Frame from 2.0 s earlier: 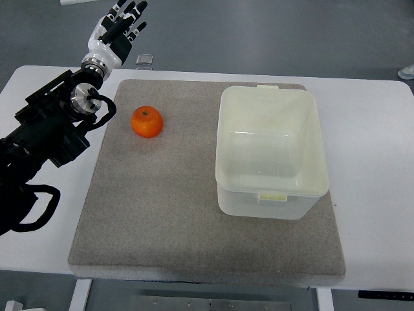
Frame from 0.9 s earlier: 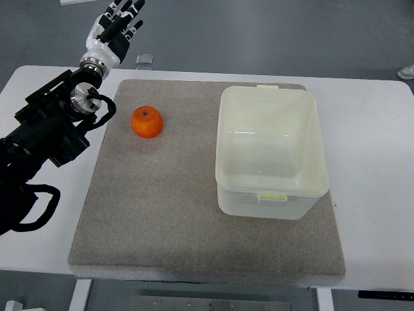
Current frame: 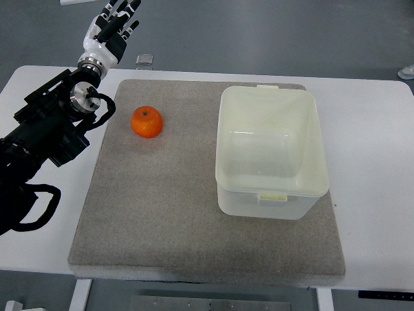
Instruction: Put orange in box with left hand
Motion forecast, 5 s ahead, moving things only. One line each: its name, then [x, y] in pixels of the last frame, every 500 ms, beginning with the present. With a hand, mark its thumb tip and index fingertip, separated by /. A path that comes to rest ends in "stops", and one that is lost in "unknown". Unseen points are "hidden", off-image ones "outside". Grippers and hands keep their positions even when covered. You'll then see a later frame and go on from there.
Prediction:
left robot hand: [139, 0]/[116, 0] [140, 1]/[116, 0] [146, 0]/[120, 0] [177, 14]/[151, 0] [198, 54]/[193, 9] [187, 87]/[198, 36] [163, 113]/[186, 69] [141, 130]/[181, 97] [128, 132]/[169, 103] [129, 136]/[168, 108] [132, 137]/[169, 109]

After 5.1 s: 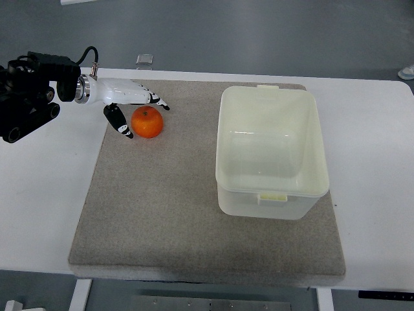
orange: [147, 122] [147, 122] [147, 122] [146, 123] [146, 124] [147, 124] [149, 123] [150, 108] [158, 80] [181, 58] [218, 57]
left robot hand: [133, 137]/[169, 110] [133, 144]/[169, 115] [137, 143]/[173, 115] [134, 143]/[169, 118] [133, 143]/[166, 120] [137, 142]/[167, 120] [140, 140]/[167, 120] [142, 125]/[169, 106] [149, 97]/[179, 77] [172, 77]/[203, 54] [209, 78]/[242, 52]

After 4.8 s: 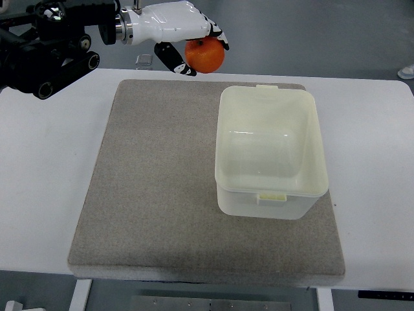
orange: [204, 54] [245, 63] [276, 91] [274, 103] [274, 111] [291, 124] [285, 137] stops
left robot hand: [196, 75]/[228, 49] [235, 85]/[270, 58] [263, 112]/[304, 89] [261, 123]/[302, 102] [261, 130]/[301, 109] [256, 134]/[310, 104] [252, 128]/[309, 96] [215, 98]/[261, 60] [171, 61]/[200, 14] [150, 23]/[153, 4] [135, 0]/[120, 0]

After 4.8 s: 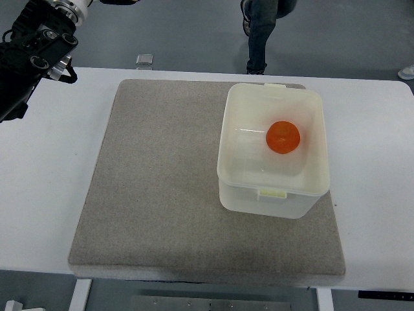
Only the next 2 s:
left robot hand: [139, 0]/[126, 0] [129, 0]/[110, 0] [119, 1]/[94, 0] [113, 3]/[88, 0] [114, 3]/[90, 0]

